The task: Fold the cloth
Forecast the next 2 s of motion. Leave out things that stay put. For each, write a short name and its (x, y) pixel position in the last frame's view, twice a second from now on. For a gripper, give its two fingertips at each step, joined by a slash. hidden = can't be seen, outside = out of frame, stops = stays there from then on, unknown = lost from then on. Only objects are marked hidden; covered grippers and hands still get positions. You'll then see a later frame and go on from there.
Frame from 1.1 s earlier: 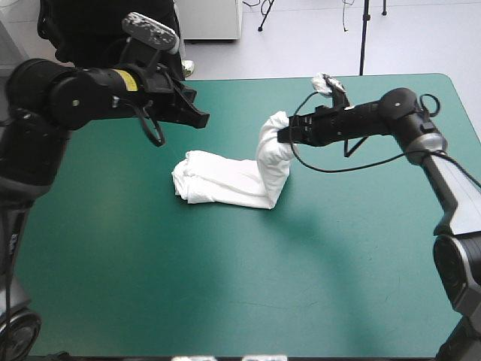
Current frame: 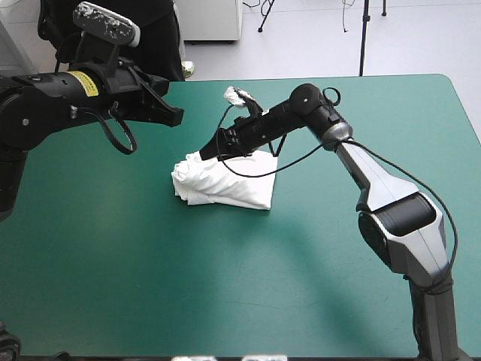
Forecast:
white cloth: (226, 178) (226, 178) (226, 178) (233, 178) (252, 179)
left gripper: (182, 117)/(168, 85) (176, 117)/(162, 84) (170, 118)/(157, 83) (167, 118)/(155, 82) (169, 117)/(159, 83)
right gripper: (203, 159)/(200, 153) (229, 162)/(226, 156) (255, 166)/(253, 160) (275, 172)/(271, 162) (285, 181)/(276, 164)

